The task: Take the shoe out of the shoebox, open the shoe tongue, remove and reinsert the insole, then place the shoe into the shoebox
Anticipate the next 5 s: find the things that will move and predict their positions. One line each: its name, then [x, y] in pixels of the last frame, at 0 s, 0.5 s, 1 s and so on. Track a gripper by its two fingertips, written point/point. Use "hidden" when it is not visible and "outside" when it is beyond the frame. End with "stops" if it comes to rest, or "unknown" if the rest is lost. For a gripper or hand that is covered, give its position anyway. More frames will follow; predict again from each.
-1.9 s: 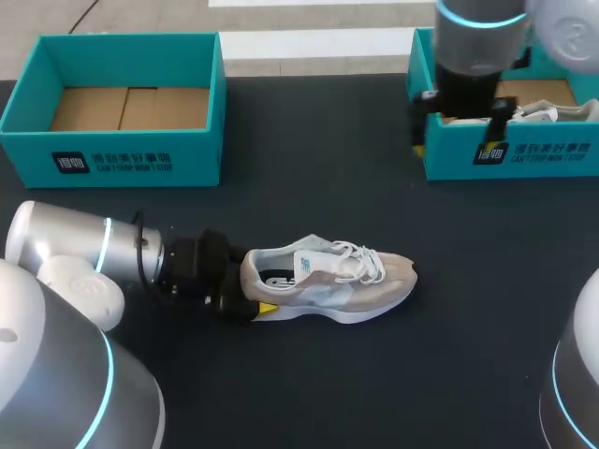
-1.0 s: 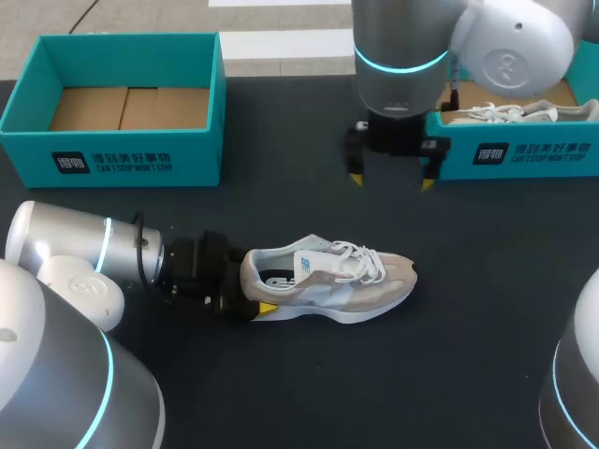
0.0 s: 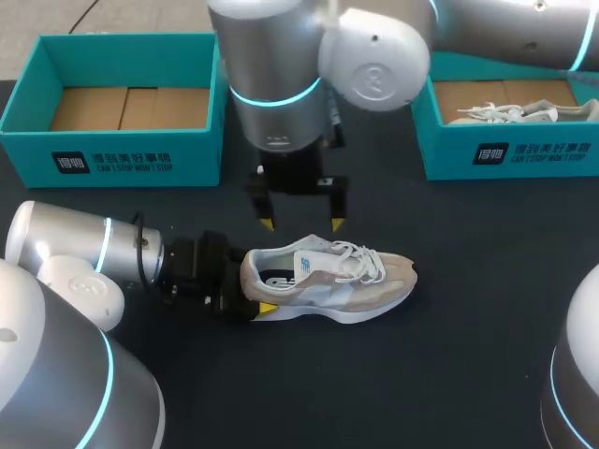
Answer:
robot's right gripper: [277, 230]/[331, 230] [273, 236]/[326, 232] [268, 263]/[319, 254] [276, 271]/[326, 260] [275, 272]/[325, 260] [275, 272]/[325, 260] [287, 272]/[335, 259] [291, 277]/[337, 261] [303, 285]/[347, 268] [316, 280]/[360, 262] [319, 266]/[351, 254]

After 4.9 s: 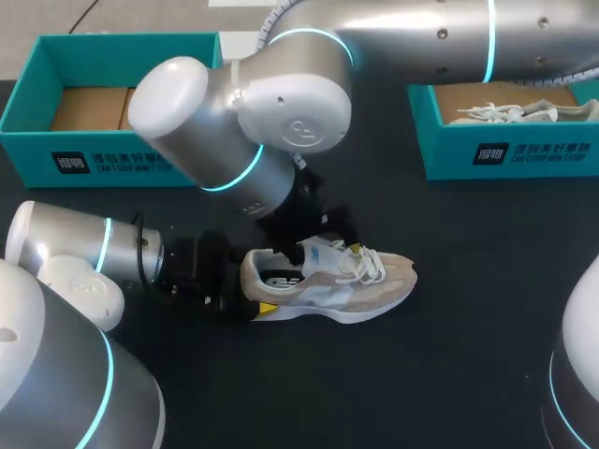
robot's right gripper: [317, 269]/[355, 254] [326, 259]/[331, 257] [369, 254]/[371, 254] [402, 270]/[404, 270] [390, 277]/[426, 279] [382, 260]/[433, 260] [362, 239]/[415, 238] [359, 233]/[412, 231] [346, 230]/[400, 218] [330, 220]/[377, 189] [305, 242]/[336, 202]

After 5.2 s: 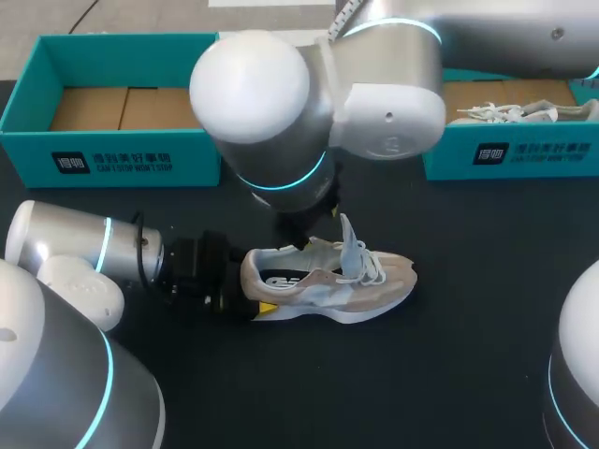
black insole with white logo: [328, 284] [328, 284] [328, 284] [328, 284] [328, 284] [328, 284] [328, 284] [327, 284] [326, 284] [326, 282] [320, 271]
robot's right gripper: [308, 244]/[328, 218] [315, 256]/[315, 255] [308, 257]/[308, 257] [299, 268]/[299, 268] [302, 267]/[302, 267] [308, 270]/[308, 270] [312, 278]/[312, 278] [311, 286]/[310, 272] [304, 286]/[304, 284] [311, 277]/[311, 277] [323, 252]/[323, 252]

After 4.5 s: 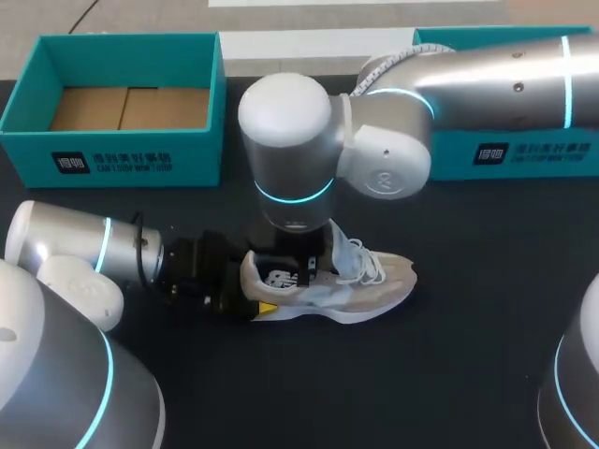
black insole with white logo: [326, 282] [320, 271] [315, 261] [310, 257] stops
robot's right gripper: [311, 277]/[311, 277] [323, 252]/[323, 252] [310, 240]/[310, 239] [290, 238]/[291, 233] [299, 253]/[302, 219] [300, 256]/[304, 217] [294, 241]/[298, 210] [296, 239]/[299, 210] [295, 231]/[296, 210] [290, 231]/[290, 218] [287, 227]/[285, 219]

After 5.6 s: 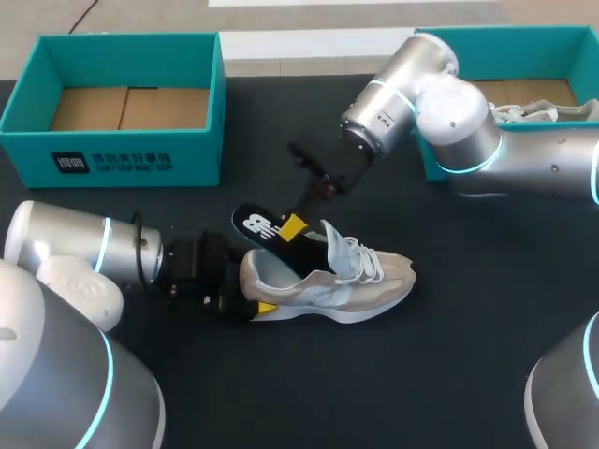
black insole with white logo: [311, 257] [311, 257] [300, 239] [285, 215] [274, 190] [265, 163] [256, 136] [267, 116] [283, 96] [296, 94] [310, 97]
robot's right gripper: [284, 242]/[278, 241] [280, 246]/[274, 247] [275, 245]/[274, 245] [259, 203]/[258, 203] [252, 159]/[251, 159] [252, 151]/[252, 150] [239, 118]/[239, 118] [238, 76]/[238, 75] [259, 72]/[259, 71] [264, 63]/[264, 63] [283, 59]/[283, 59]

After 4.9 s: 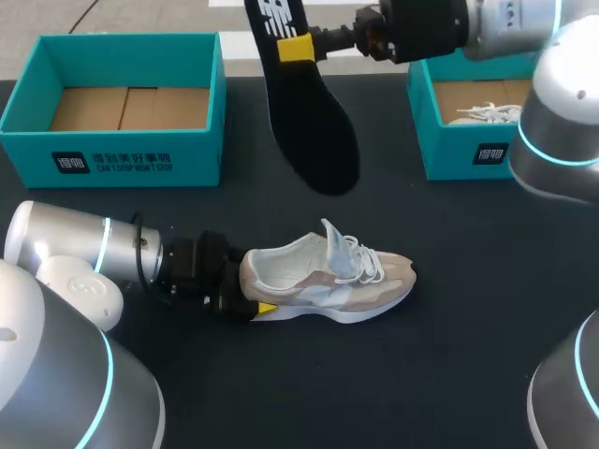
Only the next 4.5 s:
black insole with white logo: [306, 92] [316, 124] [322, 140] [322, 154] [317, 173] [325, 172] [334, 164] stops
robot's right gripper: [278, 56]/[278, 56] [293, 77]/[293, 77] [301, 97]/[301, 97] [300, 103]/[300, 104] [298, 117]/[298, 118] [309, 116]/[309, 117] [322, 108]/[322, 108] stops

